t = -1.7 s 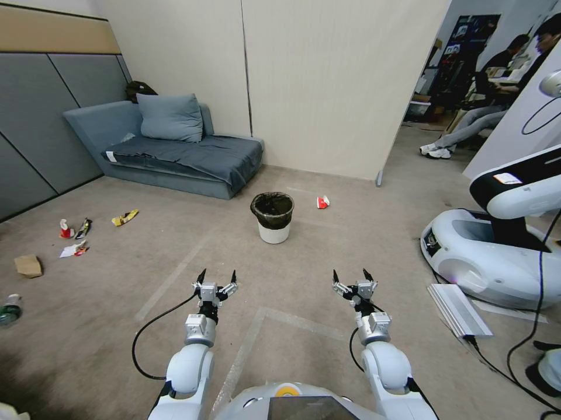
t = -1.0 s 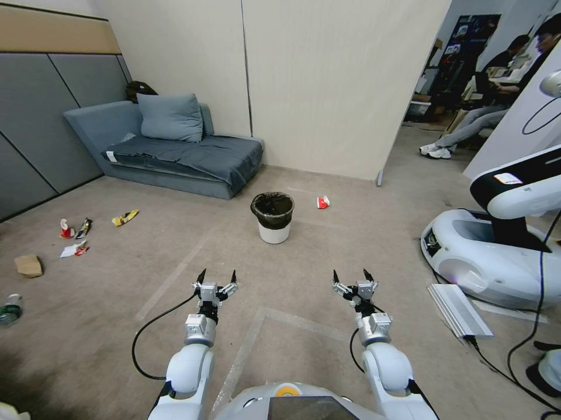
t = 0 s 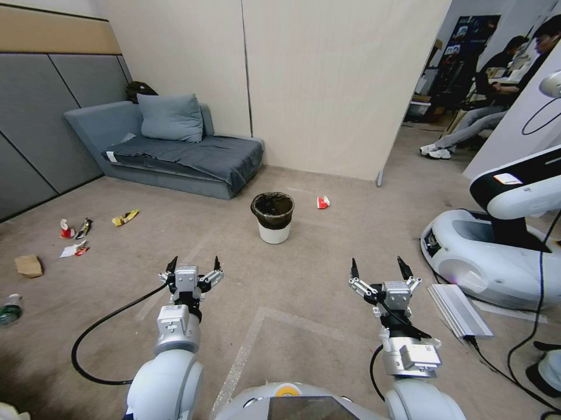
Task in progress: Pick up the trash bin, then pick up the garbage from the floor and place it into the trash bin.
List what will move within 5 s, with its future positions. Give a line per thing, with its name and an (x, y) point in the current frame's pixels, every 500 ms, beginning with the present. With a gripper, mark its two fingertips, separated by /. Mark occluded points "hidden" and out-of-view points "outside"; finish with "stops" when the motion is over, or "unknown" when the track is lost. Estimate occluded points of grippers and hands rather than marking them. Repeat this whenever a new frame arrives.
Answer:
white trash bin with black liner: (273, 217) (273, 220) (273, 224) (273, 234) (273, 254) (273, 274) (273, 285) stops
crushed red paper cup: (323, 202) (324, 204) (325, 207) (327, 213) (331, 226) (335, 239) (337, 246) stops
robot's left gripper: (177, 259)/(216, 258) (177, 259)/(216, 258) (180, 259)/(218, 259) (180, 259)/(219, 258) (181, 259)/(220, 259) (184, 259)/(222, 259) (184, 260)/(221, 259) (190, 262)/(227, 261) (224, 275)/(254, 274) (230, 285)/(258, 284) (225, 286)/(253, 284)

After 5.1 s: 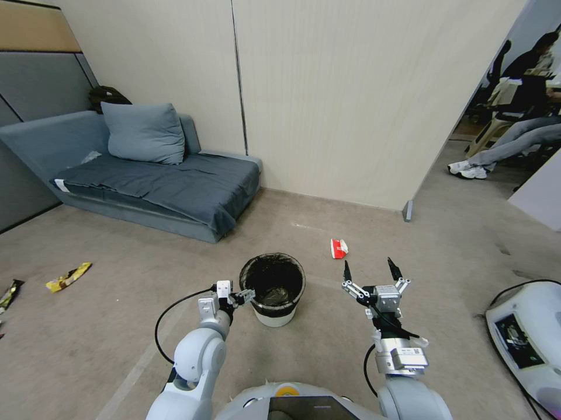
white trash bin with black liner: (273, 289) (273, 289) (273, 289) (273, 289) (275, 292) (275, 293) (274, 295) (266, 290) (258, 283) stops
robot's left gripper: (227, 288)/(253, 285) (233, 291)/(258, 287) (235, 291)/(259, 287) (243, 292)/(260, 289) (250, 297)/(254, 296) (252, 298)/(252, 298) (248, 298)/(248, 298) (237, 287)/(237, 287) (223, 275)/(224, 275) (220, 271)/(220, 271) (221, 270)/(222, 270)

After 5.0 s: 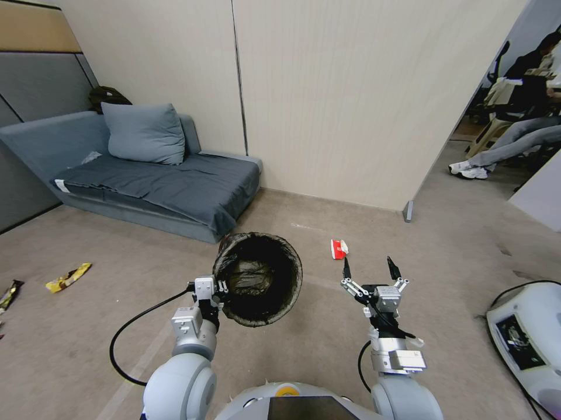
crushed red paper cup: (338, 249) (341, 255) (344, 262) (347, 268) (349, 274) (351, 282) (353, 291) (356, 298) (358, 303) stops
robot's right gripper: (385, 258)/(345, 259) (386, 258)/(345, 259) (386, 258)/(345, 259) (386, 258)/(345, 259) (386, 258)/(345, 259) (386, 258)/(345, 260) (385, 259)/(345, 260) (385, 259)/(345, 260) (383, 259)/(343, 261) (386, 258)/(346, 260) (393, 263)/(358, 260)

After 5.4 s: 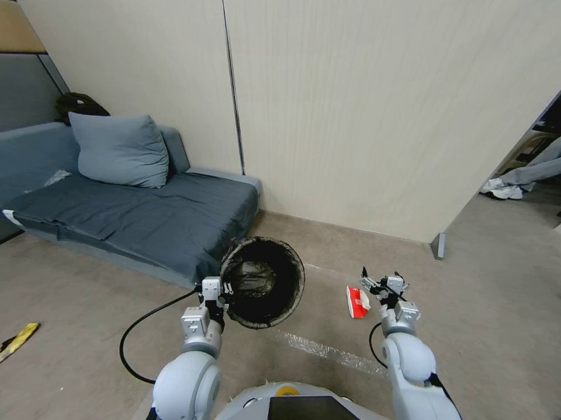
crushed red paper cup: (358, 303) (358, 303) (358, 303) (358, 303) (358, 303) (358, 303) (361, 301) (366, 299) (366, 297) (360, 274) (340, 237)
robot's right gripper: (394, 271)/(363, 266) (394, 279)/(366, 275) (382, 293)/(357, 290) (373, 300)/(349, 299) (375, 299)/(352, 297) (371, 297)/(349, 295) (367, 304)/(353, 302) (365, 302)/(362, 301) (365, 301)/(365, 301) (364, 277)/(364, 277) (345, 230)/(345, 230)

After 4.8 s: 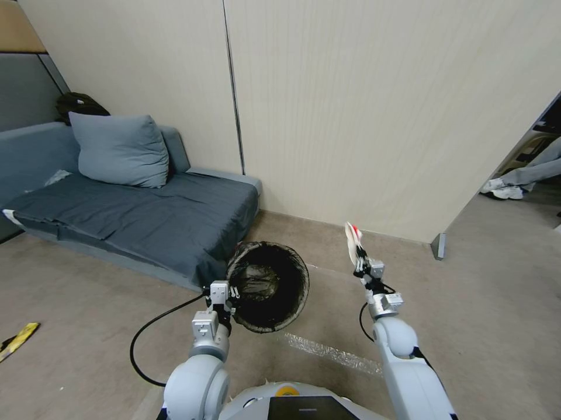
crushed red paper cup: (354, 244) (318, 227) (273, 262) (272, 275) (271, 281) (273, 297) (270, 296) (266, 295) stops
robot's right gripper: (355, 244)/(355, 244) (320, 232)/(320, 233) (280, 266)/(280, 266) (277, 280)/(277, 280) (281, 280)/(275, 285) (292, 270)/(271, 287) (302, 258)/(271, 283) (360, 251)/(321, 258) (378, 267)/(339, 268) stops

